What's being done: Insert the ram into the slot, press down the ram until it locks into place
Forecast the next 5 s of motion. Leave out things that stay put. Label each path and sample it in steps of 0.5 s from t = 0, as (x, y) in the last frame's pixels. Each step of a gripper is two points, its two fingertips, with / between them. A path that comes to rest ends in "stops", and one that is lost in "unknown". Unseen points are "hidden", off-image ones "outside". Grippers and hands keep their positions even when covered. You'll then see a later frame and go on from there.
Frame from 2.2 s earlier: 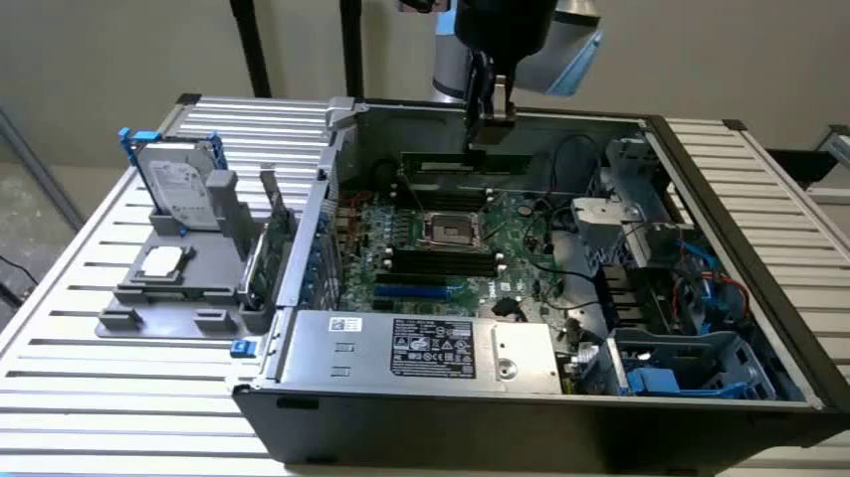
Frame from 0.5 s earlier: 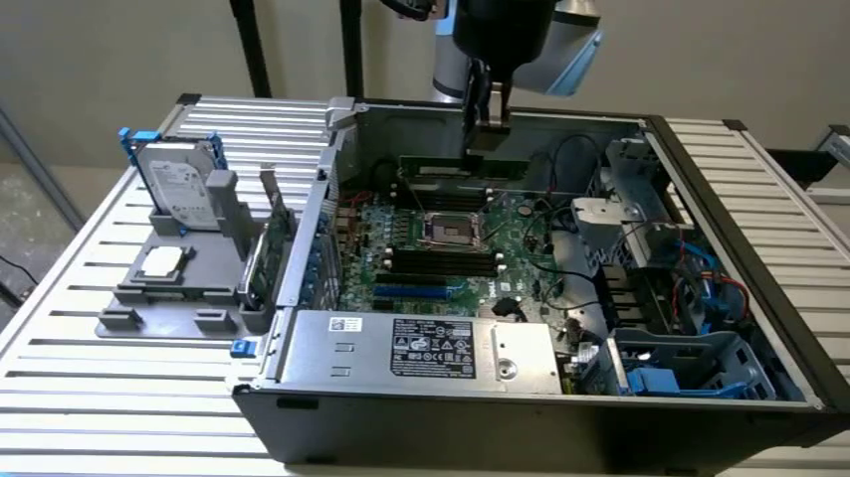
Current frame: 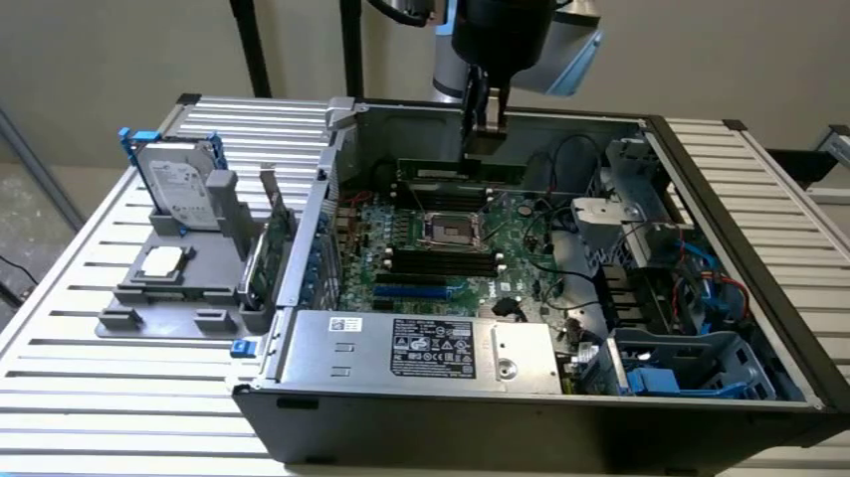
green RAM stick: (461, 172) (459, 180) (458, 187) (458, 195) (457, 203) (456, 210) (456, 218) (454, 225) (453, 231) (452, 238) (451, 244)
gripper: (467, 167)/(467, 169) (465, 174)/(466, 176) (464, 181)/(464, 183) (463, 188)/(463, 189) (462, 195)/(462, 197) (461, 204)/(461, 206) (460, 214)/(460, 216) (459, 222)/(459, 223) (457, 228)/(457, 229) (454, 233)/(454, 235) (453, 239)/(453, 240)

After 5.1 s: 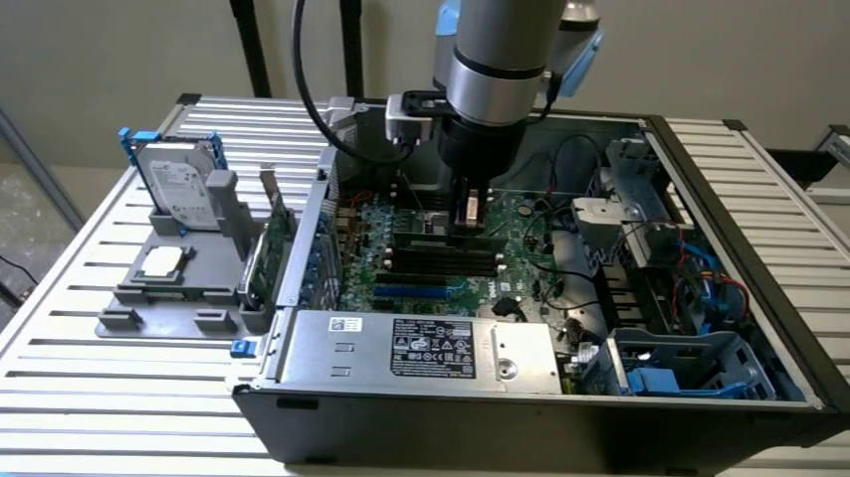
gripper: (453, 239)/(453, 241) (452, 243)/(452, 245) (450, 247)/(450, 249) (449, 252)/(449, 254) stops

